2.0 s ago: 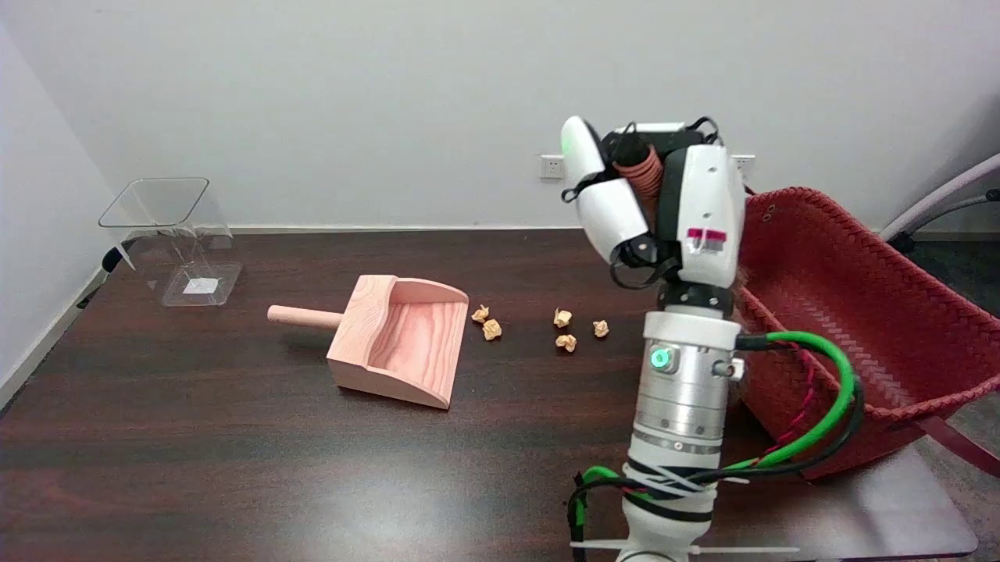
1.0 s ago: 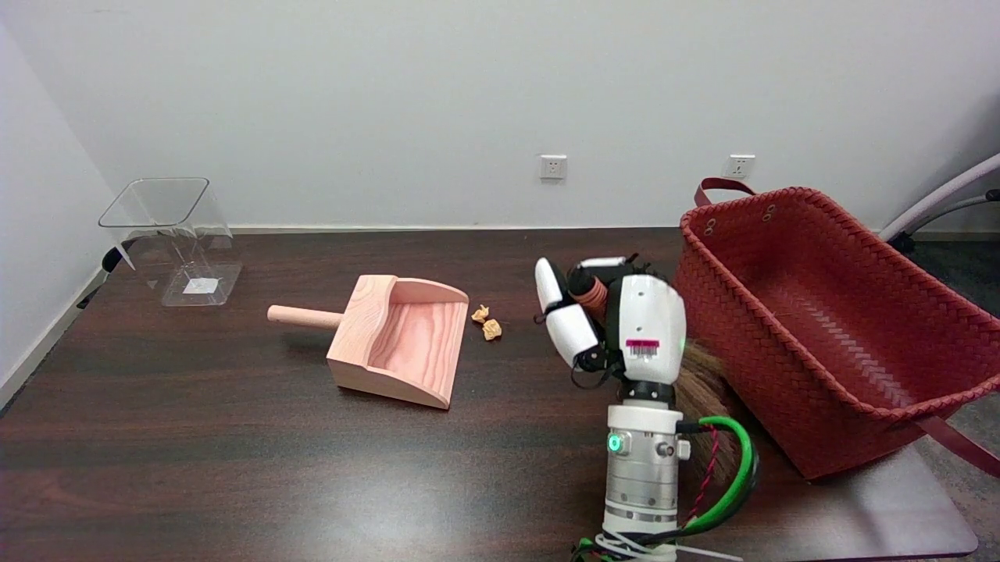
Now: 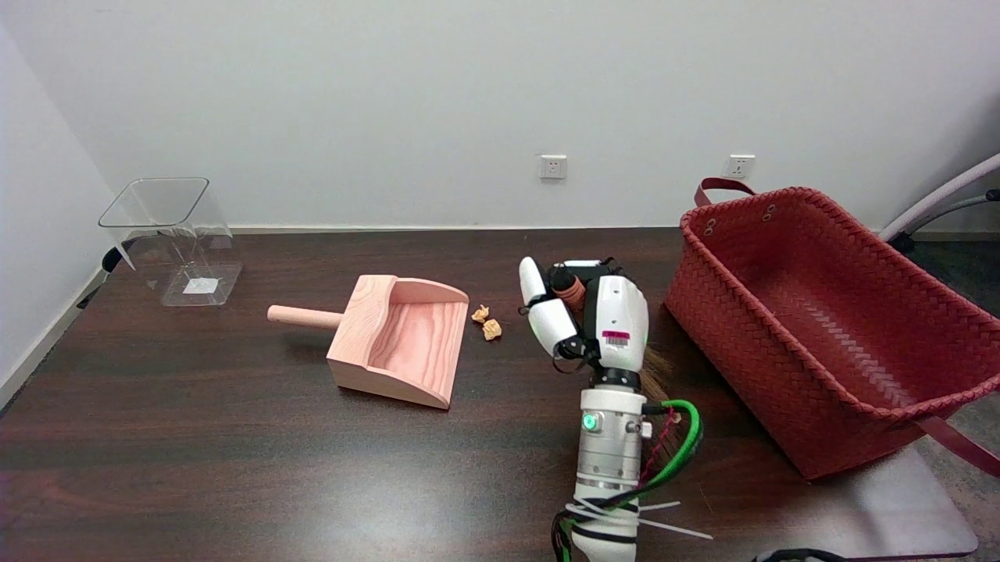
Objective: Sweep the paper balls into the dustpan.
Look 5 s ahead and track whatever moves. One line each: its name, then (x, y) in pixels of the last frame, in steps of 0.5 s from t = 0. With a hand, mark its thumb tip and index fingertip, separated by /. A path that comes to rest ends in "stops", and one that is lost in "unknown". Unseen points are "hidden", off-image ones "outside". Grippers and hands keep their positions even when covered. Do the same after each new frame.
brown bristle hand broom: (617, 359) (589, 351) (587, 323) (627, 310) (648, 320) (660, 346) (655, 359) (621, 349) (578, 329) (565, 305) (574, 286)
crumpled yellow paper ball: hidden hidden (566, 342) (566, 342) (566, 342) (566, 342) (566, 342) (563, 341) (550, 339) (527, 339) (527, 339)
crumpled yellow paper ball: hidden (656, 404) (659, 406) (659, 406) hidden hidden hidden hidden hidden (522, 386) (522, 386)
white five-fingered robot hand: (527, 261)/(548, 289) (505, 248)/(525, 278) (502, 211)/(523, 245) (528, 183)/(552, 220) (555, 199)/(577, 233) (579, 236)/(596, 267) (582, 256)/(598, 285) (555, 245)/(572, 277) (517, 220)/(534, 258) (503, 189)/(523, 228) (510, 168)/(530, 206)

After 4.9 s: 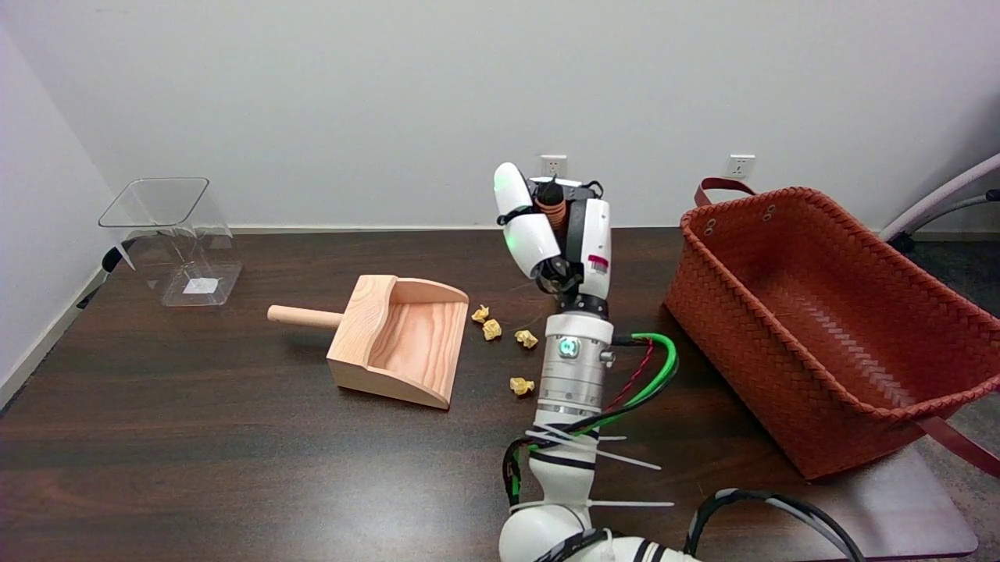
brown bristle hand broom: (569, 289) (594, 273) (609, 269) (595, 291) (565, 301) (541, 296) (522, 283) (504, 274) (493, 278) (480, 287) (465, 297)
crumpled yellow paper ball: hidden (562, 317) (562, 317) (562, 317) hidden (519, 323) hidden hidden hidden hidden hidden
crumpled yellow paper ball: (527, 339) (527, 339) (527, 339) (527, 339) (525, 338) (519, 337) hidden hidden hidden (475, 347) hidden
crumpled yellow paper ball: (522, 386) (522, 386) (522, 386) (522, 386) (522, 386) (516, 386) (486, 386) (462, 386) stops
white five-fingered robot hand: (506, 169)/(527, 208) (523, 165)/(544, 200) (533, 178)/(552, 208) (518, 210)/(538, 236) (491, 216)/(512, 248) (485, 193)/(504, 233) (486, 156)/(501, 205) (477, 132)/(490, 186) (426, 158)/(448, 200) (386, 187)/(415, 220) (370, 205)/(400, 235)

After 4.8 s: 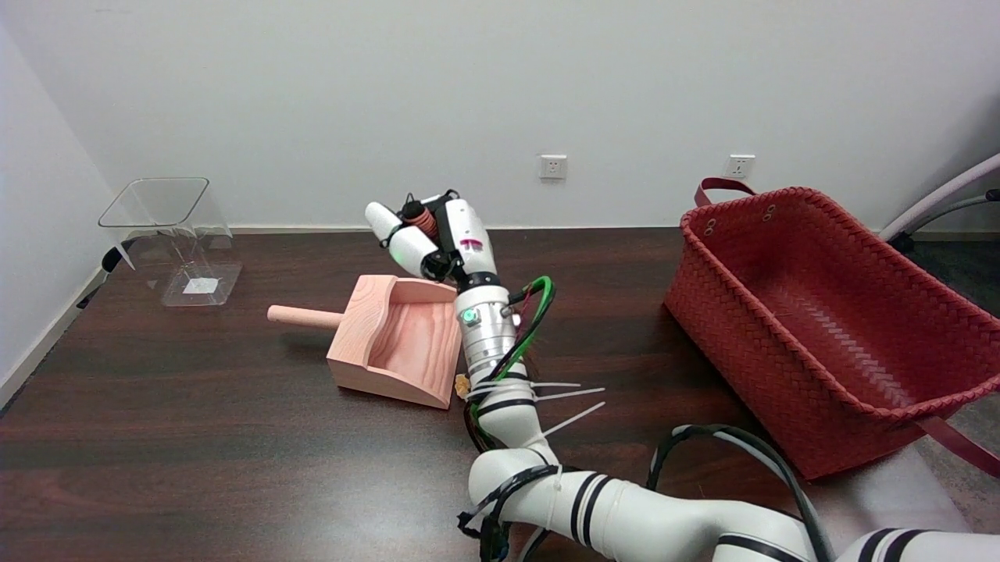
brown bristle hand broom: (470, 297) (457, 298) (442, 290) (425, 277) (457, 253) (502, 226) (510, 238) (497, 256) (465, 266) (445, 264) (457, 243)
crumpled yellow paper ball: hidden hidden hidden hidden hidden (475, 298) (475, 298) (475, 298) (441, 299) (420, 300) hidden
crumpled yellow paper ball: (462, 386) hidden hidden (383, 347) (384, 346) (386, 345) (386, 345) (386, 345) (386, 345) (382, 349) (377, 356)
white five-fingered robot hand: (372, 208)/(403, 236) (366, 202)/(396, 235) (376, 177)/(399, 218) (395, 139)/(409, 191) (425, 114)/(441, 167) (458, 92)/(478, 144) (449, 122)/(473, 164) (416, 162)/(445, 194) (397, 166)/(424, 204) (391, 152)/(415, 198) (409, 113)/(432, 164)

